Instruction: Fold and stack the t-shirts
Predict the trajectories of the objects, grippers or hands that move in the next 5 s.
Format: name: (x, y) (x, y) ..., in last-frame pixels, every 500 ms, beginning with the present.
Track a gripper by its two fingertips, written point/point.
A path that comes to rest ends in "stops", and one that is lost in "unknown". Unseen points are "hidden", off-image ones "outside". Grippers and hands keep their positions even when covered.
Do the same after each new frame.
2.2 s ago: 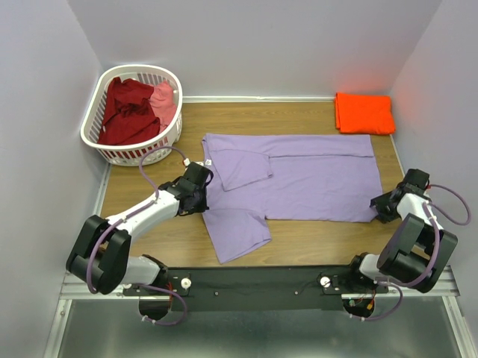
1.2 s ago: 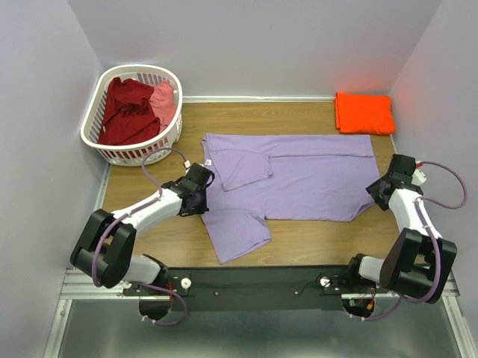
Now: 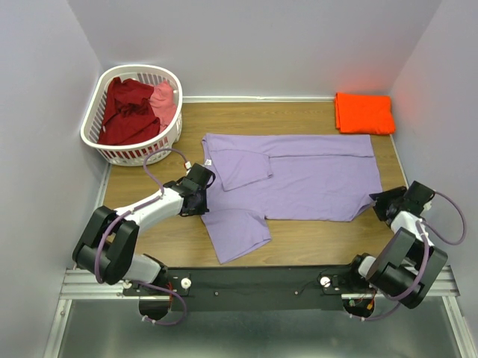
purple t-shirt: (281, 185) (281, 185) (281, 185) (281, 185) (281, 184) (281, 183) (280, 179) (279, 172) stops
robot's left gripper: (202, 212)/(202, 212) (202, 212)/(202, 212) (202, 212)/(202, 212) (202, 212)/(202, 212) (202, 203)/(202, 203) (197, 202)/(197, 202) (194, 193)/(194, 193) (194, 184)/(194, 184) (194, 182)/(194, 182) stops
robot's right gripper: (372, 195)/(375, 206) (370, 195)/(372, 205) (369, 195)/(371, 201) (370, 197)/(370, 197) (379, 198)/(379, 198) (386, 215)/(386, 215) (386, 193)/(386, 193) (385, 177)/(385, 177) (381, 173)/(381, 173) (381, 174)/(381, 174) (380, 170)/(380, 170)

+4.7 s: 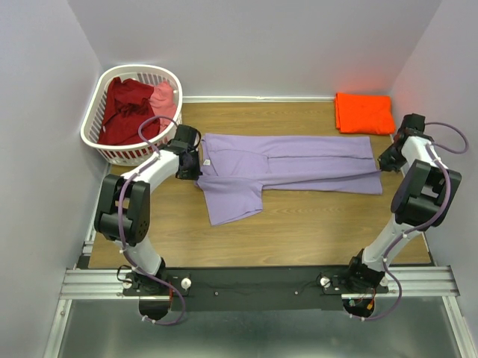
robot's left gripper: (196, 178)/(196, 178) (194, 180)/(194, 180) (194, 178)/(194, 178) (195, 173)/(195, 173) (184, 164)/(201, 162) (194, 198)/(213, 196) (199, 217)/(210, 216) (206, 215)/(212, 214) (212, 213)/(212, 213) (215, 205)/(215, 205) (217, 163)/(217, 163)
robot's right gripper: (383, 170)/(383, 170) (377, 168)/(377, 168) (374, 171)/(374, 171) (374, 170)/(374, 170) (362, 152)/(375, 161) (279, 175)/(289, 178) (257, 197)/(265, 200) (255, 202)/(261, 204) (256, 205)/(257, 205) (257, 199)/(257, 199) (257, 163)/(257, 163)

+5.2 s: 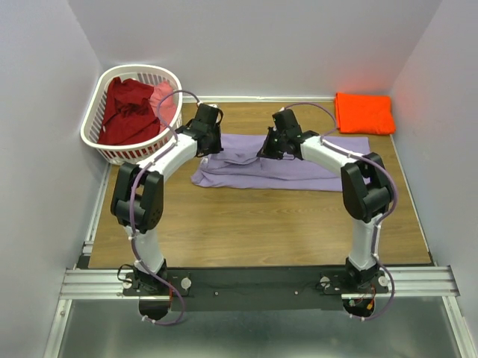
robot's left gripper: (218, 150)/(218, 150) (218, 142)/(218, 142) (221, 135)/(221, 135) (212, 134)/(227, 135) (193, 160)/(210, 160) (187, 174)/(199, 173) (187, 175)/(199, 174) (189, 180)/(192, 180) (179, 192)/(188, 190) (177, 177)/(192, 174) (199, 165)/(212, 163)
robot's right gripper: (258, 155)/(258, 155) (261, 150)/(261, 150) (263, 147)/(263, 147) (263, 144)/(269, 146) (282, 156)/(291, 158) (337, 173)/(345, 180) (345, 173)/(352, 181) (355, 179)/(360, 188) (359, 184)/(363, 192) (323, 169)/(325, 170) (274, 155)/(278, 157)

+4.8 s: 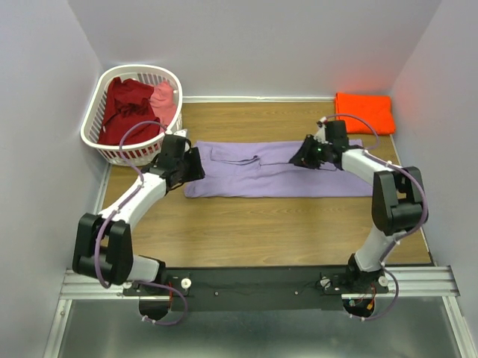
robot's left gripper: (189, 175)/(204, 172) (207, 160)/(222, 157) (206, 155)/(221, 153) (208, 154)/(219, 152) (208, 156)/(219, 155) (210, 156)/(219, 155) (212, 156)/(216, 155) (214, 155)/(214, 155) (213, 153)/(213, 153) (209, 160)/(209, 160) (208, 161)/(208, 161)
robot's right gripper: (290, 161)/(294, 163) (249, 151)/(255, 153) (250, 151)/(257, 153) (252, 152)/(258, 154) (255, 158)/(261, 161) (255, 156)/(259, 158) (255, 156)/(258, 157) (258, 159)/(258, 159) (260, 155)/(260, 155) (258, 165)/(258, 165) (257, 164)/(257, 164)

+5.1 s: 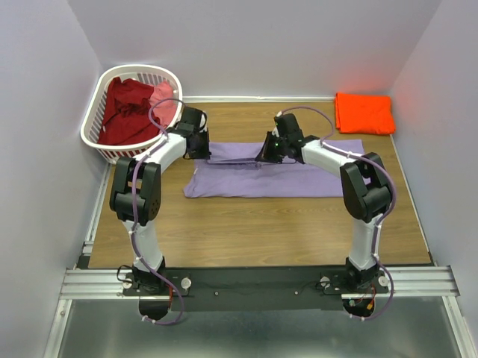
purple t-shirt: (279, 169) (279, 169) (279, 169) (279, 169) (279, 169) (279, 169) (282, 169) (282, 169) (284, 170) (287, 178) (289, 195)
robot's left gripper: (208, 157)/(208, 157) (207, 153)/(207, 153) (206, 154)/(206, 154) (205, 161)/(205, 161) (203, 165)/(207, 165) (209, 155)/(211, 155) (210, 160)/(215, 160) (203, 158)/(217, 157) (204, 186)/(213, 185) (209, 167)/(218, 166) (213, 142)/(225, 142)
robot's right gripper: (256, 160)/(256, 160) (253, 148)/(253, 148) (256, 160)/(256, 160) (258, 165)/(258, 165) (256, 171)/(260, 172) (249, 160)/(251, 160) (252, 169)/(255, 170) (285, 170)/(296, 171) (305, 182)/(316, 184) (301, 202)/(310, 204) (265, 226)/(274, 227)

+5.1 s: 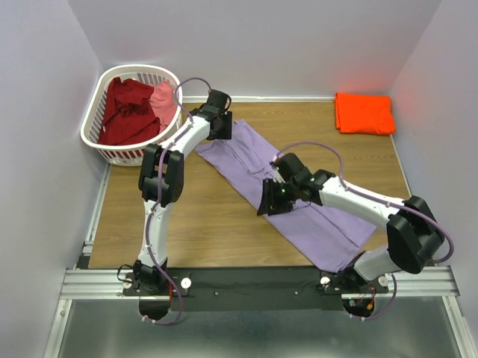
purple t-shirt: (289, 198) (289, 198) (289, 194) (293, 185) (301, 180) (303, 179) (282, 178) (273, 185) stops
robot's left gripper: (213, 137)/(226, 137) (171, 107)/(195, 104) (161, 155)/(184, 151) (166, 156)/(189, 153) (171, 156)/(193, 154) (171, 161)/(193, 159) (170, 159)/(192, 158) (197, 179)/(217, 179) (216, 225)/(236, 226) (215, 234)/(236, 236) (217, 239)/(238, 242)
robot's right gripper: (259, 214)/(268, 214) (243, 165)/(250, 164) (238, 157)/(244, 156) (266, 126)/(272, 129) (281, 139)/(289, 141) (287, 213)/(291, 213) (248, 214)/(252, 214) (252, 213)/(261, 213) (303, 255)/(315, 257) (302, 255)/(311, 258) (301, 258)/(308, 260)

